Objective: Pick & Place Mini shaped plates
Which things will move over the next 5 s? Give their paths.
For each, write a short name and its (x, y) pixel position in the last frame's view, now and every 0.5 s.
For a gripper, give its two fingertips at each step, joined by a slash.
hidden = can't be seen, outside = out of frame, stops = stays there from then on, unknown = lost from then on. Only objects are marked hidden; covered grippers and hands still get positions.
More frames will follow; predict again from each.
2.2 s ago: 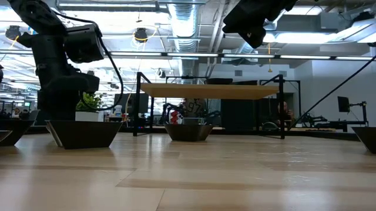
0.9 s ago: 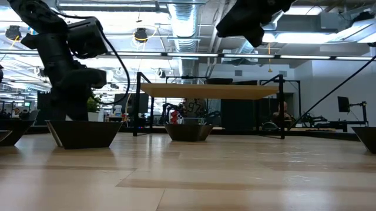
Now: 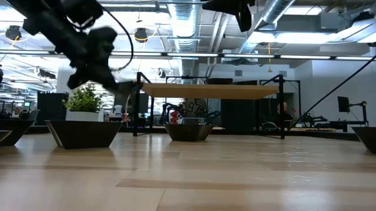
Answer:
small black square plate: (128, 88) (153, 42) (162, 45) (164, 48) (163, 45) (164, 39) (165, 35) (166, 35) (166, 35) (167, 37) (169, 38)
robot's left gripper: (117, 89)/(117, 89) (146, 49)/(146, 49) (157, 53)/(157, 53) (157, 55)/(157, 55) (155, 56)/(155, 55) (156, 48)/(156, 47) (158, 44)/(158, 44) (158, 44)/(158, 44) (158, 44)/(158, 44) (158, 43)/(158, 42) (159, 42)/(159, 40)
robot's right gripper: outside/(202, 5) (201, 4)/(204, 10) (197, 13)/(201, 17) (166, 21)/(169, 24) (163, 28)/(171, 33) (168, 36)/(176, 41) (168, 36)/(175, 41) (169, 37)/(173, 39) stops

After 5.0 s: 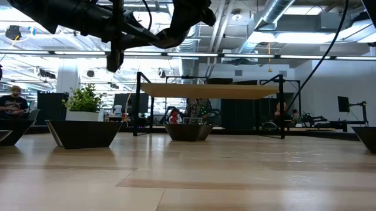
small black square plate: (169, 38) (171, 39) (186, 36) (207, 10) (218, 46) (222, 69) (220, 76) (219, 79) stops
robot's left gripper: (159, 42)/(159, 40) (158, 42)/(160, 31) (158, 44)/(160, 30) (151, 19)/(151, 4) (149, 13)/outside (149, 16)/(149, 3) (149, 15)/(149, 3) (149, 16)/(149, 4) (149, 17)/(149, 5) (149, 20)/(149, 8) (145, 19)/(145, 6)
robot's right gripper: (170, 37)/(171, 38) (172, 39)/(172, 39) (185, 39)/(185, 39) (205, 7)/(205, 7) (214, 42)/(214, 42) (216, 75)/(216, 75) (213, 74)/(213, 75) (214, 74)/(214, 76) (214, 67)/(214, 68) (207, 39)/(206, 41) outside

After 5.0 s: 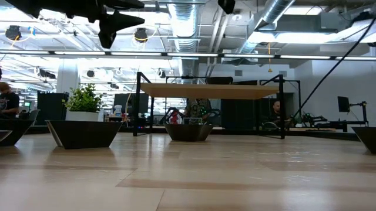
robot's left gripper: (145, 20)/(144, 6) (109, 21)/(103, 1) outside outside outside outside outside outside outside outside outside

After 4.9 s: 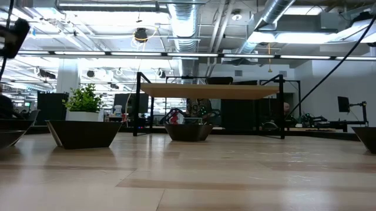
black teardrop-shaped plate: (6, 139) (6, 139) (5, 136) (5, 135) (4, 139) (3, 140) (2, 125) (7, 48) (27, 29) (39, 120) (36, 142)
robot's right gripper: outside outside outside outside outside outside outside outside outside outside (109, 9)/(112, 16)

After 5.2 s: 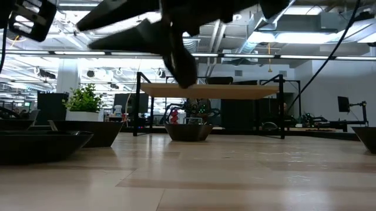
black teardrop-shaped plate: (34, 147) (34, 147) (34, 147) (34, 147) (34, 147) (32, 148) (23, 84) (105, 56) (177, 20) (205, 27) (209, 52)
robot's left gripper: outside outside outside outside outside outside outside outside (39, 12)/outside (134, 18)/(134, 13) (139, 15)/(140, 11)
robot's right gripper: (85, 27)/(93, 42) (69, 70)/(101, 105) (72, 92)/(105, 121) (51, 127)/(90, 154) (65, 131)/(84, 145) (75, 139)/(75, 139) (49, 88)/(49, 88) (134, 73)/(134, 73) (191, 25)/(191, 25) (235, 22)/(235, 22) (227, 55)/(228, 55)

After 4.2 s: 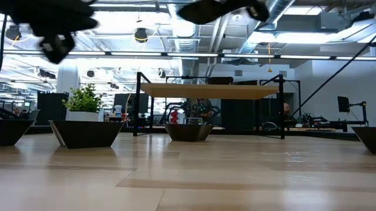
black teardrop-shaped plate: (202, 12) (206, 37) (211, 62) (216, 70) (219, 71) (220, 75) (220, 79) stops
robot's left gripper: (95, 22)/(92, 13) (138, 19)/(139, 14) (139, 10)/(138, 4) outside outside outside outside (127, 11)/(125, 5) (116, 16)/(113, 9) (136, 27)/(135, 22) (134, 25)/(134, 19)
robot's right gripper: (213, 16)/(213, 16) (235, 34)/(236, 35) (225, 62)/(225, 62) (229, 64)/(229, 64) (231, 67)/(231, 67) (232, 68)/(232, 68) (229, 68)/(235, 69) (218, 55)/(224, 57) outside outside/(244, 3) (253, 11)/(251, 16)

